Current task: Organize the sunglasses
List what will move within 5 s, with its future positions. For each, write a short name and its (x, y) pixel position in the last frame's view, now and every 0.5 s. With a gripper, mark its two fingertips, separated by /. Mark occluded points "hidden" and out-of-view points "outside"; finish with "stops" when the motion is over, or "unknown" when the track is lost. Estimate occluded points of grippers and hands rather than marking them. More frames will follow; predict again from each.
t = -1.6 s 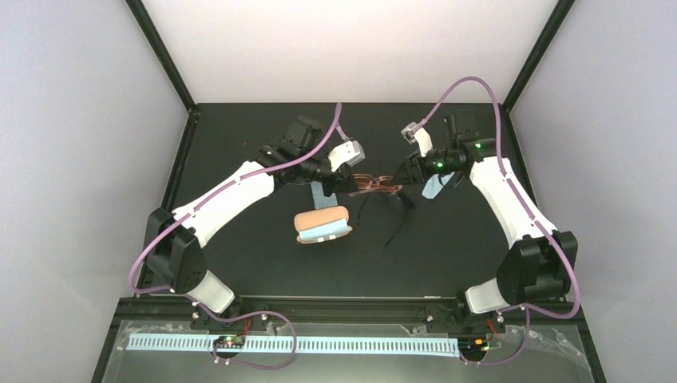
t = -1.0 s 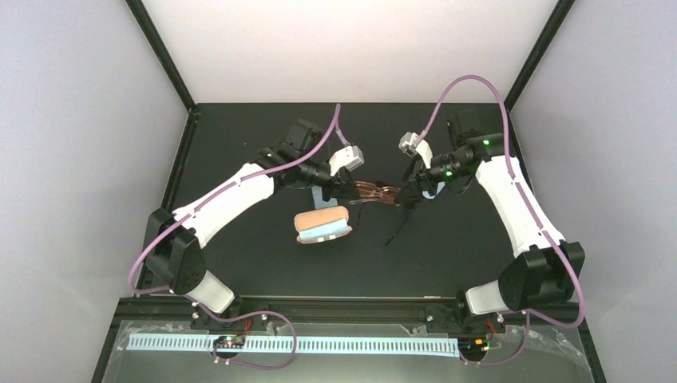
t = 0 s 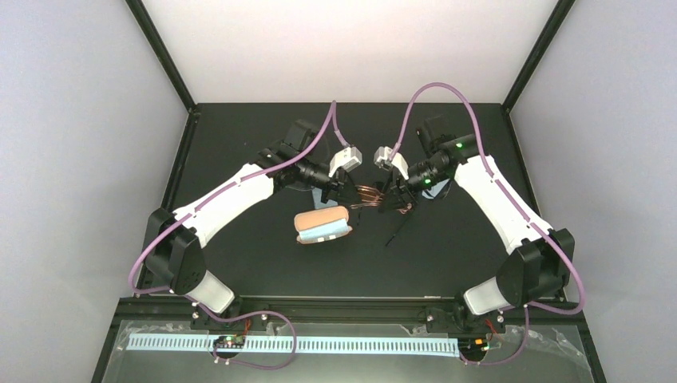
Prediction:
pink translucent sunglasses: (381, 200) (381, 203) (382, 206) (384, 210) (385, 201) (382, 186) (374, 193) (370, 198) (370, 199) (369, 200) (363, 195)
left gripper: (360, 198)/(357, 203) (360, 200)/(357, 205) (361, 200)/(355, 208) (357, 194)/(348, 210) (349, 189)/(342, 205) (347, 186)/(343, 197) (353, 174)/(352, 193) (356, 174)/(356, 193) (356, 180)/(355, 194) (353, 186)/(353, 194) (352, 187)/(352, 194)
right gripper: (379, 206)/(390, 212) (379, 207)/(388, 213) (380, 209)/(386, 216) (382, 213)/(387, 219) (383, 203)/(388, 210) (379, 188)/(385, 195) (369, 192)/(375, 198) (364, 197)/(370, 202) (364, 198)/(370, 203) (363, 199)/(371, 205) (372, 188)/(377, 199)

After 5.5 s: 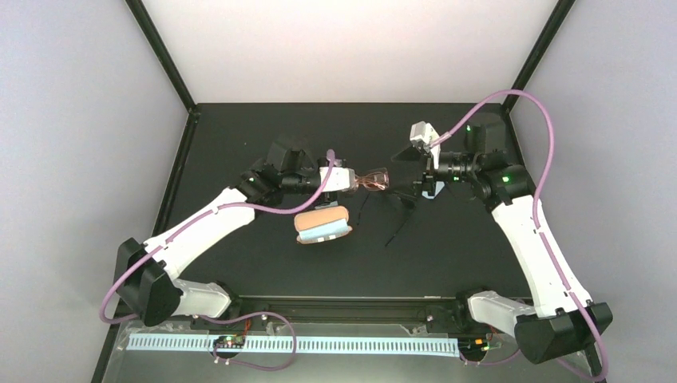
pink translucent sunglasses: (362, 181) (378, 174) (381, 164) (383, 165) (383, 166) (381, 169) (383, 173) (384, 181) (354, 195) (340, 206) (328, 216)
left gripper: (361, 178)/(361, 185) (368, 182)/(368, 196) (368, 173)/(370, 194) (370, 176)/(372, 197) (371, 176)/(373, 198) (369, 175)/(369, 204) (353, 168)/(356, 201) (316, 172)/(312, 179) (303, 184)/(300, 189) (294, 180)/(291, 185) (288, 176)/(285, 181)
right gripper: (391, 159)/(391, 191) (389, 162)/(384, 199) (389, 156)/(380, 185) (389, 154)/(378, 181) (388, 156)/(378, 177) (386, 157)/(377, 176) (386, 160)/(377, 178) (381, 173)/(376, 187) (350, 189)/(347, 199) (333, 202)/(331, 212) (320, 215)/(320, 225)

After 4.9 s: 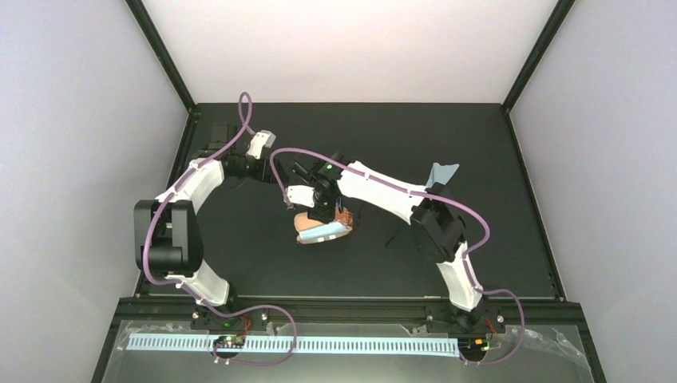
pink translucent sunglasses: (330, 214) (326, 221) (325, 225) (325, 228) (327, 231) (329, 233) stops
left gripper: (288, 177)/(285, 182) (288, 176)/(285, 181) (288, 176)/(285, 181) (288, 177)/(285, 182) (292, 181)/(288, 186) (296, 186)/(293, 192) (298, 190)/(294, 195) (299, 193)/(295, 198) (300, 197)/(296, 201) stops
right gripper: (320, 213)/(320, 222) (317, 219)/(317, 229) (316, 223)/(314, 233) (316, 225)/(313, 235) (317, 226)/(313, 237) (319, 228)/(314, 239) (322, 228)/(317, 241) (326, 228)/(323, 242) (335, 226)/(334, 238) (347, 222)/(352, 224) (343, 224)/(347, 226)

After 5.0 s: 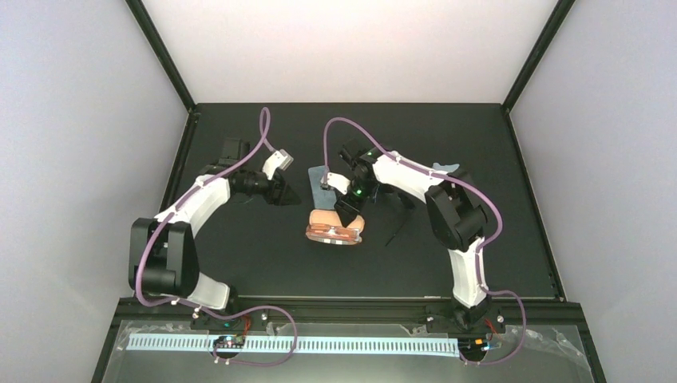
left gripper: (301, 199)/(298, 203) (301, 209)/(298, 213) (306, 219)/(301, 223) (313, 227)/(309, 231) (315, 230)/(311, 233) (315, 229)/(311, 232) (313, 227)/(308, 231) (305, 232)/(301, 236) stops

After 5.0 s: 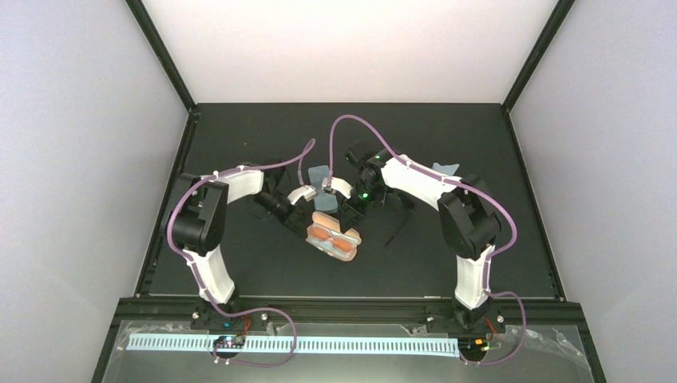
left gripper: (309, 232)/(304, 236) (309, 232)/(304, 237) (309, 233)/(304, 237) (309, 234)/(304, 238) (308, 234)/(302, 238) (307, 233)/(302, 237) (307, 233)/(301, 237) (307, 232)/(301, 236) (300, 221)/(295, 225) (293, 209)/(289, 213) (293, 205)/(289, 210)
right gripper: (342, 231)/(346, 233) (341, 231)/(345, 233) (341, 231)/(345, 233) (340, 232)/(344, 234) (338, 233)/(342, 235) (337, 235)/(341, 237) (335, 237)/(340, 239) (330, 256)/(336, 259) (333, 253)/(338, 255) stops

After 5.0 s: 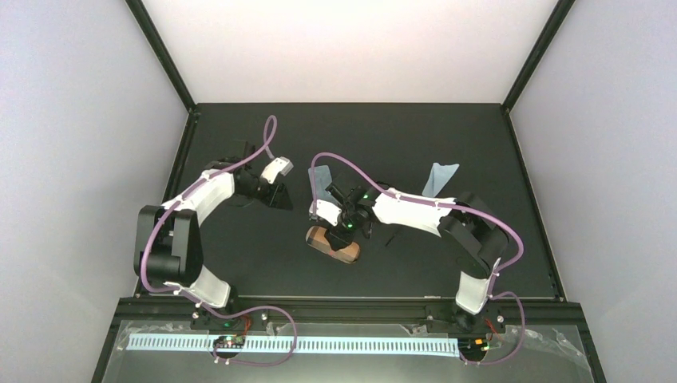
brown glasses case: (333, 244) (333, 244) (330, 245) (327, 246) (318, 243) (304, 237) (291, 231) stops
left gripper: (293, 205)/(289, 210) (289, 202)/(285, 207) (280, 195)/(276, 202) (272, 188)/(267, 197) (264, 177)/(259, 189) (256, 162)/(251, 178) (250, 149)/(244, 168) (251, 149)/(244, 169) (252, 149)/(244, 169) (254, 151)/(246, 170) (260, 154)/(251, 172)
right gripper: (332, 249)/(337, 251) (333, 245)/(338, 248) (331, 244)/(333, 253) (329, 243)/(329, 259) (321, 239)/(320, 258) (307, 232)/(305, 252) (295, 225)/(292, 246) (292, 225)/(294, 238) (291, 222)/(296, 229) (307, 202)/(315, 210) (346, 173)/(355, 184)

